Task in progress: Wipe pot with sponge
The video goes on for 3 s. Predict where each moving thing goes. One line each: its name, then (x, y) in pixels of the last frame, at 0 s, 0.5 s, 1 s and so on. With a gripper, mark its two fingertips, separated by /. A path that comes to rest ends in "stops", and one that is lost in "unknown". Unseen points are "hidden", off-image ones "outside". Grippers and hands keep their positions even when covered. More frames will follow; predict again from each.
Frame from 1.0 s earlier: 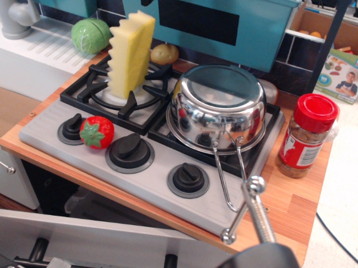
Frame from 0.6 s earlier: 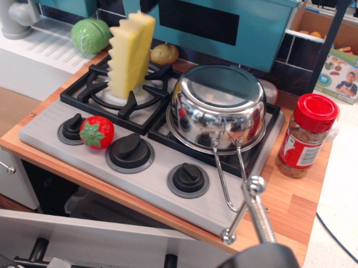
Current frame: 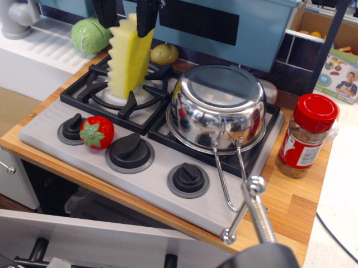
yellow sponge: (130, 55) (129, 56) (134, 52) (171, 47) (204, 54) (228, 64) (252, 74)
black robot gripper: (107, 28)/(142, 37) (112, 34)/(136, 46) (126, 35)/(140, 43) (170, 28)/(182, 36) (216, 36)/(227, 44) (243, 45)/(255, 53) (270, 53)/(284, 62)

